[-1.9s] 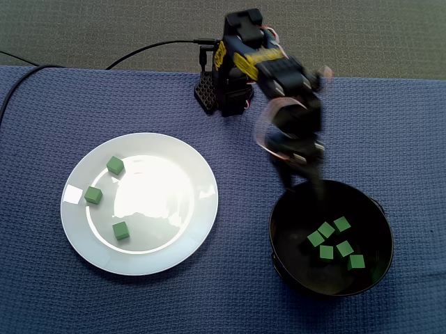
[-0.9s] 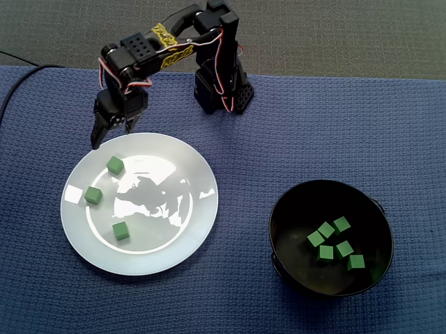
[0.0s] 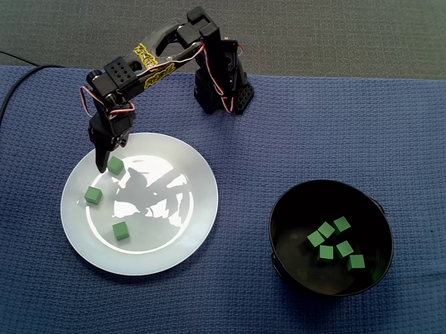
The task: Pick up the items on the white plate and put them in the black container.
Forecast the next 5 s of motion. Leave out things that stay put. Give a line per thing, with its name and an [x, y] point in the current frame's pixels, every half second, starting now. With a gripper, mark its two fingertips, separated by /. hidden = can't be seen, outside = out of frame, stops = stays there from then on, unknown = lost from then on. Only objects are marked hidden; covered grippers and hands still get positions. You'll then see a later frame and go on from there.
green cube: [116, 165] [116, 165] [116, 165] [114, 163] [105, 154] [118, 154] [220, 191] [321, 228] [327, 234] [334, 240] [334, 240]
gripper: [125, 147]/[109, 163] [121, 146]/[108, 163] [123, 149]/[112, 164] [123, 153]/[117, 162] [120, 154]/[118, 156] [108, 142]/[107, 143] [307, 183]/[309, 182] [313, 230]/[315, 231] [304, 225]/[322, 237] [107, 148]/[92, 155] [91, 159]/[72, 173]

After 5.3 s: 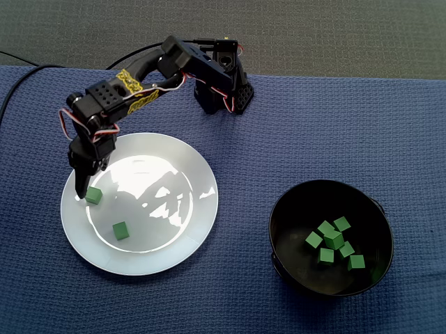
green cube: [93, 195] [93, 195] [94, 196] [95, 194] [95, 191] [179, 187] [283, 183] [332, 203] [312, 253] [311, 280] [311, 280]
gripper: [104, 168]/[87, 186] [102, 177]/[88, 195] [107, 182]/[98, 197] [102, 185]/[97, 193] [98, 184]/[96, 186] [84, 168]/[82, 170] [248, 120]/[250, 118] [325, 217]/[327, 217] [306, 236]/[315, 239] [232, 182]/[245, 191] [124, 190]/[129, 210]

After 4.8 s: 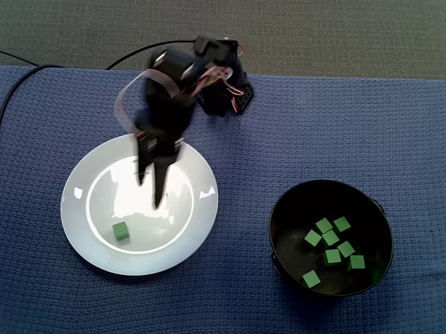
green cube: [121, 230] [121, 230] [121, 230] [121, 230] [121, 230] [120, 230] [108, 219] [141, 187] [261, 184] [325, 227] [323, 248]
gripper: [147, 181]/[153, 197] [114, 192]/[121, 212] [112, 197]/[119, 218] [123, 215]/[127, 232] [114, 215]/[115, 229] [121, 219]/[122, 228] [122, 219]/[122, 221] [99, 179]/[99, 181] [273, 179]/[275, 179] [325, 222]/[327, 222] [315, 219]/[340, 221]

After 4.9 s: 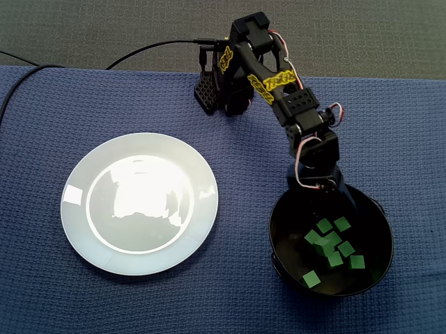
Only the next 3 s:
gripper: [320, 224]/[342, 226] [273, 156]/[287, 154] [229, 138]/[231, 138] [217, 144]/[218, 144] [211, 145]/[215, 146] stops

